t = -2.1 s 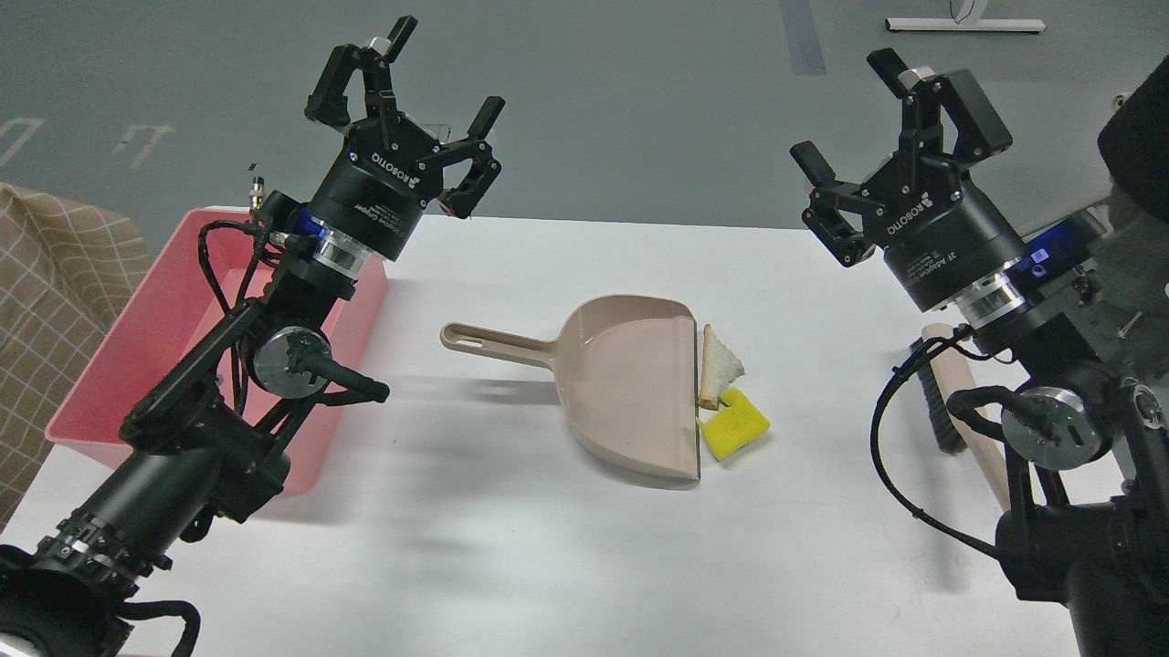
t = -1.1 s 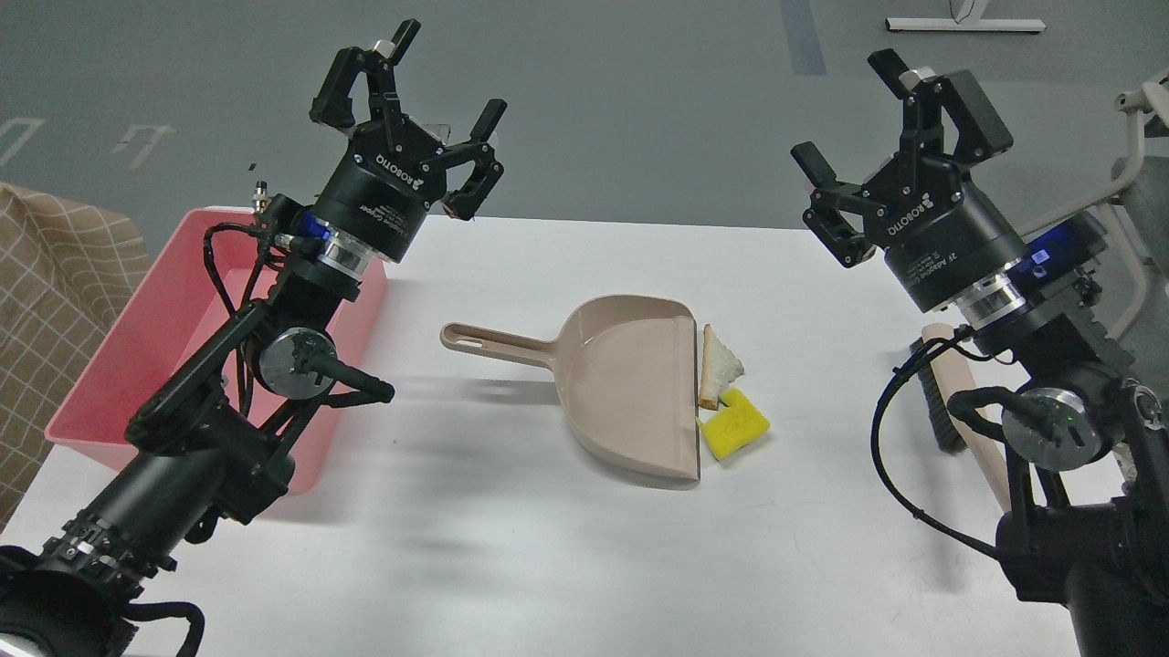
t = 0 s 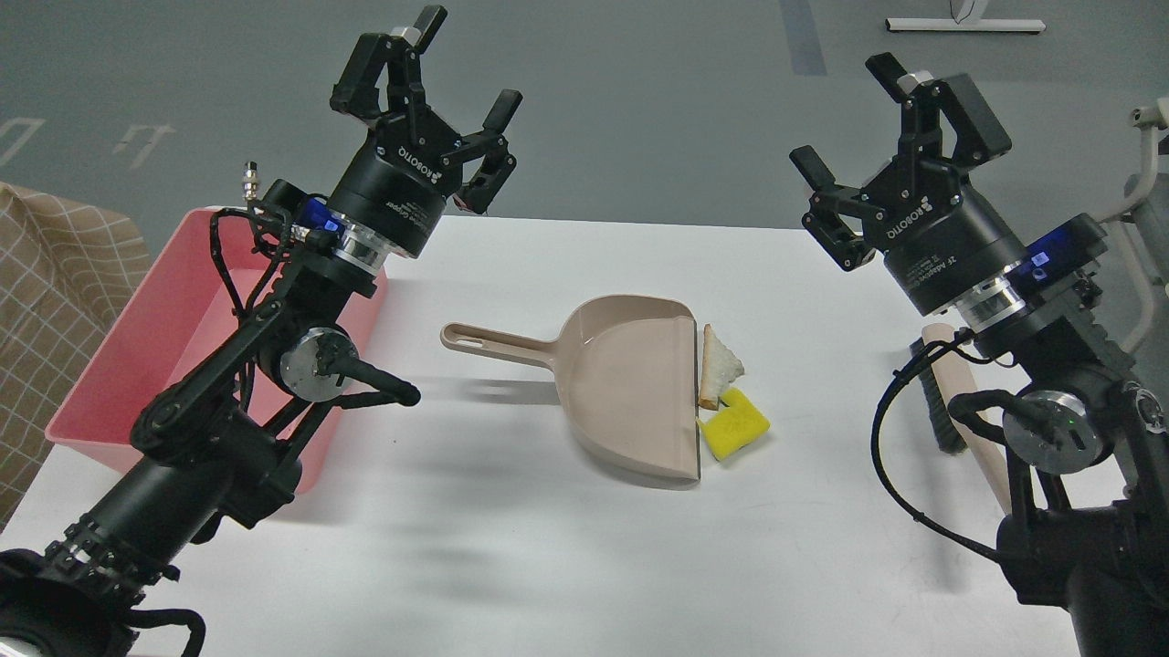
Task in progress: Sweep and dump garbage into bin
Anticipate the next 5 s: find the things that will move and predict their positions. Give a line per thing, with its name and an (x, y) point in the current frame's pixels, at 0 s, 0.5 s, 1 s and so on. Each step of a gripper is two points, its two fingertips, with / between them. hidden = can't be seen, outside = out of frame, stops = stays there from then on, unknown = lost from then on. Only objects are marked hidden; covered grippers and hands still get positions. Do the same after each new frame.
robot's left gripper: (442, 8)/(515, 87) (493, 31)/(521, 107) (485, 164)/(491, 226) (477, 265)/(481, 321) (484, 322)/(479, 375) (489, 330)/(483, 382) (513, 322)/(505, 373) (537, 328)/(522, 377) (526, 320)/(509, 368) (533, 302)/(519, 339) (539, 316)/(532, 331)
robot's right gripper: (880, 57)/(803, 143) (880, 59)/(803, 145) (880, 65)/(804, 150) (879, 76)/(805, 159) (883, 77)/(808, 161) (886, 77)/(810, 161) (889, 76)/(813, 159) stops

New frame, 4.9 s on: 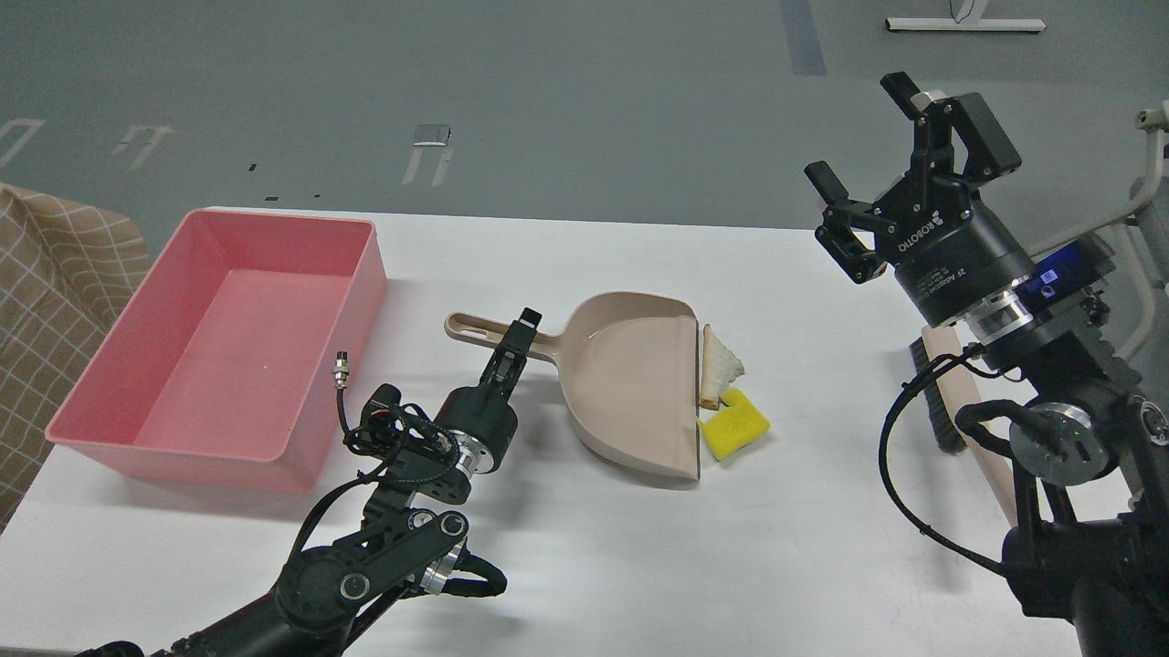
robot's right gripper: (895, 76)/(818, 159) (943, 81)/(868, 164) (1091, 93)/(1050, 164) outside/(1167, 121) (1167, 162)/(1131, 217) (1027, 328)/(1083, 351) (972, 406)/(1041, 410) (961, 436)/(1030, 437) (955, 445)/(1016, 445) (948, 455)/(998, 455) (949, 454)/(987, 454)

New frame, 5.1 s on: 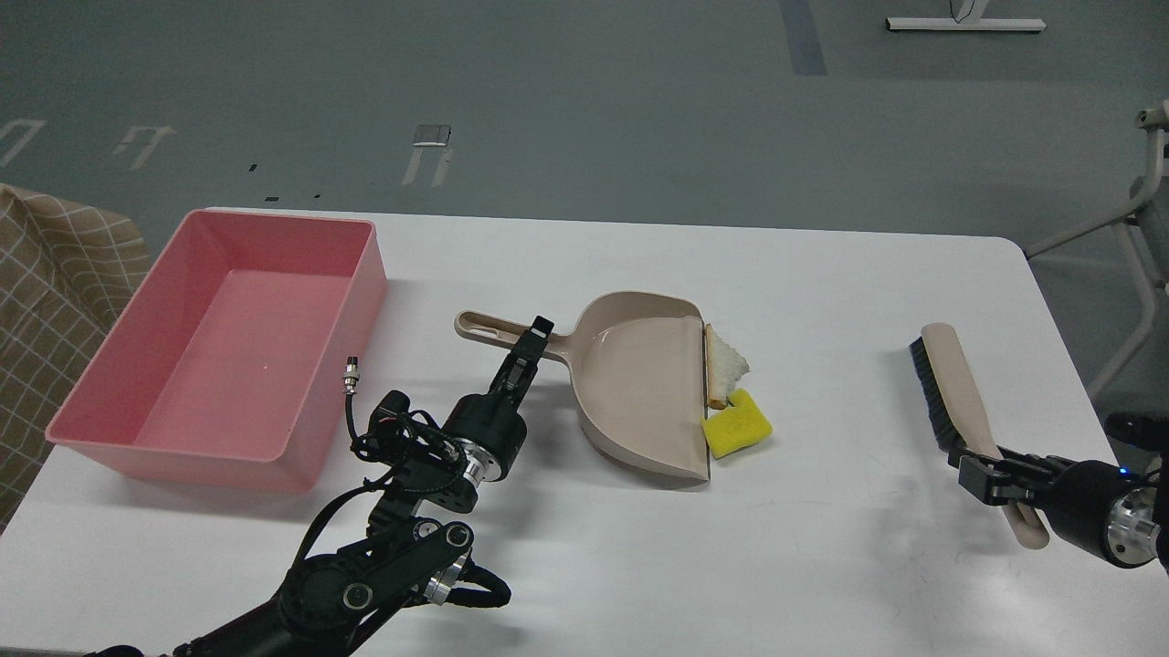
beige hand brush: (972, 423) (963, 425) (944, 422) (909, 419) (881, 416) (857, 413) (826, 409) (782, 406) (727, 363) (706, 326) (765, 256)
yellow sponge piece: (738, 425) (738, 425) (738, 425) (738, 425) (739, 425) (740, 425) (739, 425) (730, 422) (668, 397) (665, 407) (668, 407)
triangular bread piece: (723, 365) (723, 365) (723, 365) (723, 365) (724, 365) (725, 365) (723, 366) (718, 366) (699, 355) (665, 350) (670, 349)
robot's right gripper: (951, 454)/(985, 454) (958, 454)/(977, 454) (958, 451)/(967, 451) (911, 446)/(919, 446) (878, 448)/(886, 448) (858, 440)/(866, 440) (832, 434)/(841, 435) (784, 433)/(793, 433) (716, 398)/(726, 399) (699, 353)/(708, 355) (761, 287)/(770, 290)

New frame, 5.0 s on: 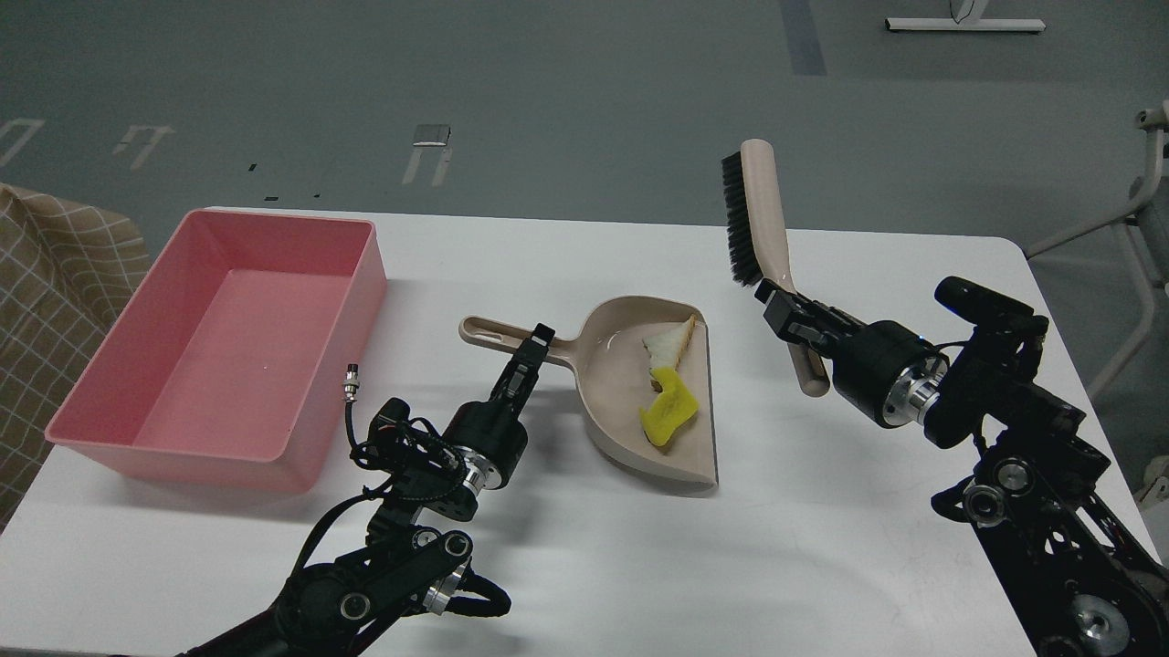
beige dustpan: (628, 381) (628, 378) (638, 366) (637, 340) (620, 298) (603, 255) (538, 214) (496, 195) (440, 205) (385, 197) (315, 200)
beige hand brush: (767, 254) (803, 265) (848, 309) (858, 341) (860, 340) (863, 340) (864, 341) stops
yellow sponge piece: (669, 407) (668, 404) (681, 391) (681, 367) (665, 323) (648, 279) (583, 242) (535, 225) (472, 241) (412, 237) (333, 242)
triangular bread piece: (670, 349) (669, 345) (682, 331) (682, 307) (666, 263) (650, 219) (586, 179) (548, 157) (497, 171) (449, 166) (382, 171)
robot's left gripper: (551, 329)/(547, 337) (546, 327)/(543, 334) (558, 317)/(556, 325) (563, 299)/(562, 307) (562, 270)/(560, 278) (519, 211)/(518, 220) (437, 175)/(438, 184) (392, 161)/(393, 171) (326, 157)/(329, 167) (270, 153)/(275, 164) (192, 152)/(197, 163)
robot's right gripper: (762, 287)/(771, 290) (792, 295)/(802, 298) (855, 349)/(865, 352) (861, 370)/(871, 373) stops

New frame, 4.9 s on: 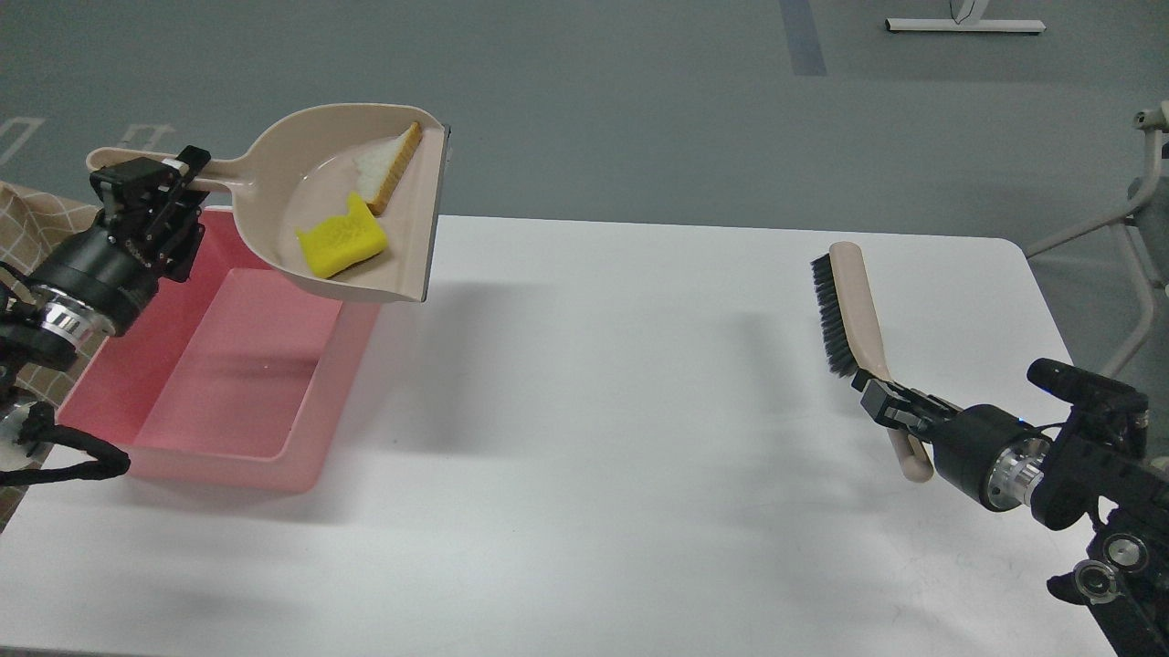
beige dustpan: (323, 197) (247, 226) (182, 244) (115, 254) (79, 251) (73, 245) (73, 226) (84, 206) (78, 205) (63, 198) (87, 194)
yellow sponge piece: (342, 239) (265, 263) (201, 279) (153, 289) (140, 282) (145, 281) (191, 296) (277, 332) (280, 312) (263, 315) (258, 314)
triangular bread piece: (389, 168) (318, 199) (257, 217) (192, 230) (154, 226) (151, 220) (153, 206) (168, 192) (162, 193) (146, 187) (273, 276)
robot's left gripper: (198, 153)/(203, 163) (132, 174)/(137, 185) (54, 192)/(59, 203) outside outside outside outside outside outside outside outside

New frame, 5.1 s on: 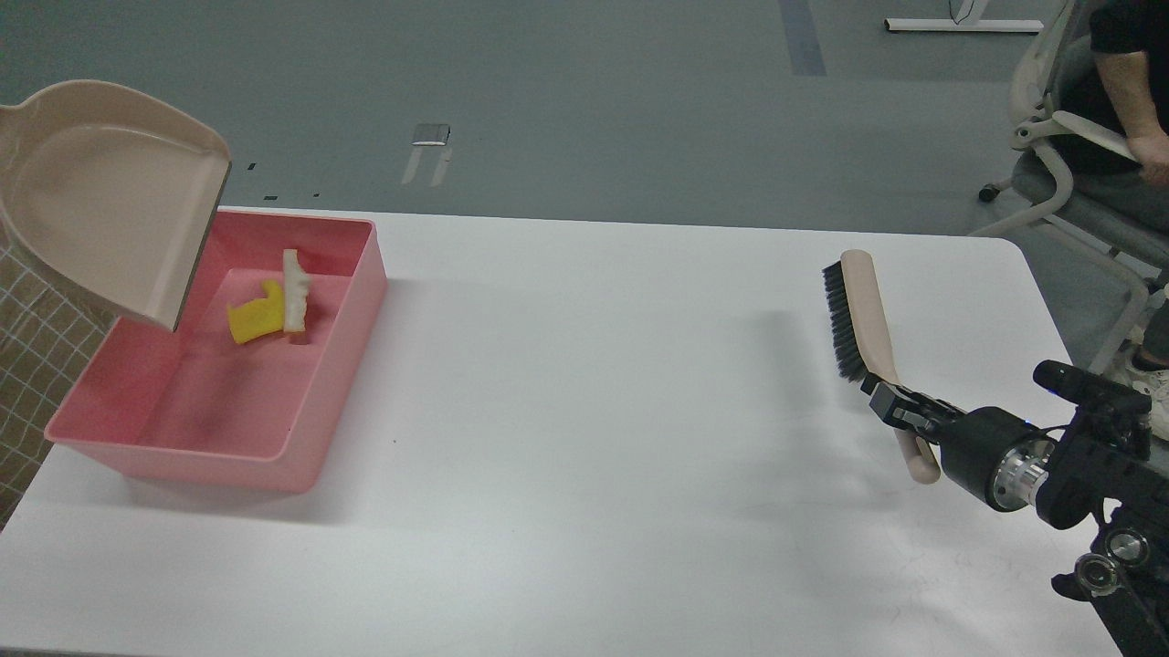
beige dustpan: (91, 193) (96, 151) (174, 112) (311, 121) (399, 149) (481, 213) (533, 271) (577, 316) (610, 325) (636, 341) (648, 360)
yellow sponge piece: (258, 314) (221, 338) stops
triangular bread piece: (296, 292) (331, 281) stops
robot's left gripper: outside outside (14, 8)/(19, 20) (175, 38)/(179, 48) (289, 66)/(291, 75) (381, 132)/(381, 140) (455, 199)/(453, 206) (498, 244)/(495, 250) (533, 246)/(529, 253) (575, 268)/(571, 274) (567, 286)/(563, 293)

